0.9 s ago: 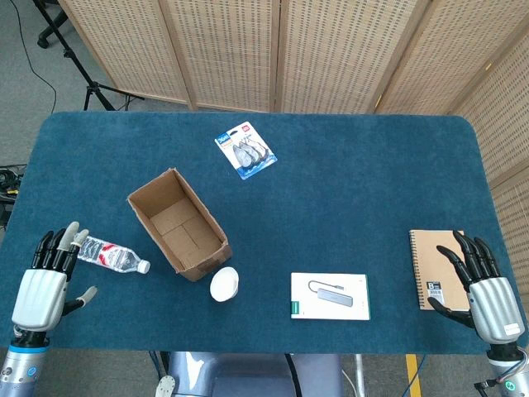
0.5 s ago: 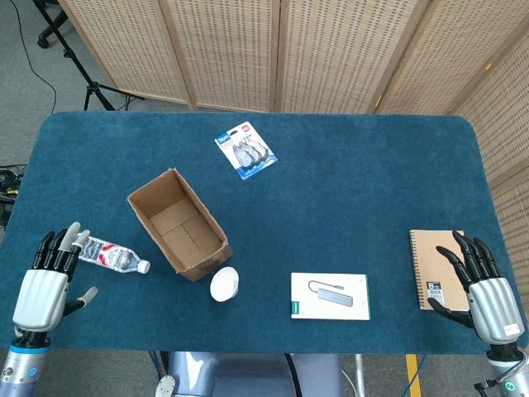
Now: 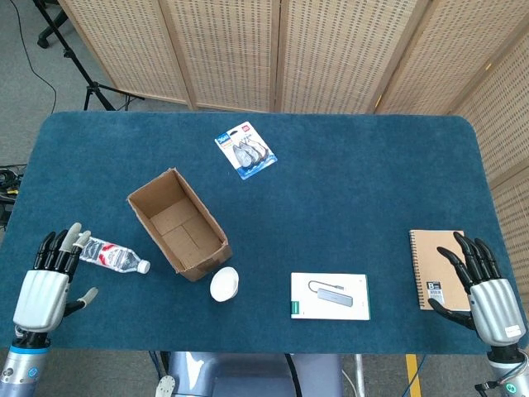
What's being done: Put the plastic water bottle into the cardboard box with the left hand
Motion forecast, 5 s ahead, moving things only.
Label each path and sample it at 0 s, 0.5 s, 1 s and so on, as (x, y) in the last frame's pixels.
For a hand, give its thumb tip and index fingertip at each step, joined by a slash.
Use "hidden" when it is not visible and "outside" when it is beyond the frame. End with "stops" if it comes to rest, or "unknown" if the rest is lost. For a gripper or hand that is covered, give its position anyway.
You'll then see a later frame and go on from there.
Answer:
plastic water bottle: (107, 255) (107, 255) (107, 255) (107, 255) (107, 255) (107, 255) (107, 255) (106, 252) (98, 245) (85, 230) (121, 203)
left robot hand: (96, 290)/(88, 233) (94, 292)/(89, 234) (83, 288)/(85, 227) (83, 287)/(89, 226) (81, 281)/(92, 227) (88, 279)/(104, 231) (101, 279)/(117, 237) (107, 265)/(117, 239) (102, 258)/(110, 232) (89, 245)/(101, 215) (122, 222)/(137, 190)
right robot hand: (430, 299)/(438, 247) (431, 299)/(439, 248) (432, 299)/(442, 247) (432, 298)/(443, 247) (432, 298)/(444, 246) stops

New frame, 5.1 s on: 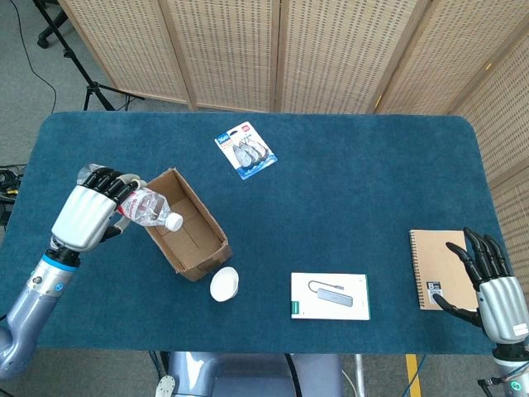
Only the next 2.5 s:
plastic water bottle: (128, 198) (171, 213) (171, 214) (191, 218) (196, 237) (196, 237)
left robot hand: (128, 218)/(145, 184) (169, 231)/(188, 202) (169, 232)/(188, 203) (171, 225)/(188, 193) (166, 227)/(182, 192) (103, 260)/(109, 216)

